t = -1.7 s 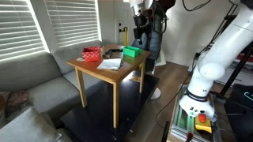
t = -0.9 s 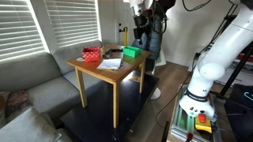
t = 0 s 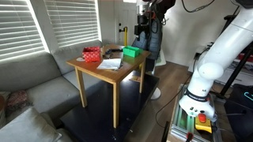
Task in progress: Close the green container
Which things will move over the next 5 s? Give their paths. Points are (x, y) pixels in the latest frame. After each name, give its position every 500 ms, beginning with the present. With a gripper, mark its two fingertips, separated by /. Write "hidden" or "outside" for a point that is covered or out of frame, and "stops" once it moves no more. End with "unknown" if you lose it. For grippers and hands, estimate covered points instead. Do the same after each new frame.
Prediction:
gripper: (146, 39)/(139, 41) (146, 42)/(140, 42) (146, 45)/(142, 43) (145, 45)/(141, 43) (144, 47)/(139, 44) (143, 48)/(139, 44) (142, 50)/(139, 46) (140, 50)/(137, 45) (138, 52)/(135, 46) (138, 51)/(136, 45) (139, 48)/(137, 42)

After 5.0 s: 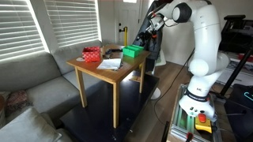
gripper: (139, 48)/(137, 42) (139, 46)/(138, 39) (139, 44)/(138, 36) (139, 42)/(138, 34) (137, 40)/(137, 32) (135, 40)/(134, 31) (133, 43)/(130, 35) (137, 46)/(133, 40) (139, 47)/(135, 41) (139, 48)/(135, 42) (138, 51)/(135, 45)

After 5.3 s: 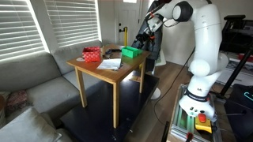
green container with hinged lid: (131, 52) (131, 52) (130, 52) (130, 52) (130, 52) (129, 51) (129, 50) (128, 50) (128, 50) (126, 50) (125, 50)
gripper: (137, 50)/(135, 44) (136, 51)/(134, 44) (135, 52)/(133, 45) (135, 51)/(133, 44) (136, 49)/(135, 41) (135, 46)/(135, 38) (134, 44)/(134, 35) (133, 43)/(134, 34) (132, 42)/(133, 33) (130, 41)/(130, 31) (127, 40)/(126, 30)

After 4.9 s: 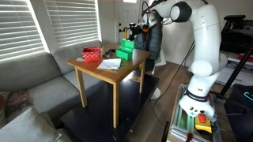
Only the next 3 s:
gripper: (127, 40)/(127, 30) (123, 40)/(121, 30) (119, 41)/(118, 31) (120, 42)/(118, 32) (125, 38)/(123, 29) (132, 32)/(131, 26) (140, 27)/(139, 25)

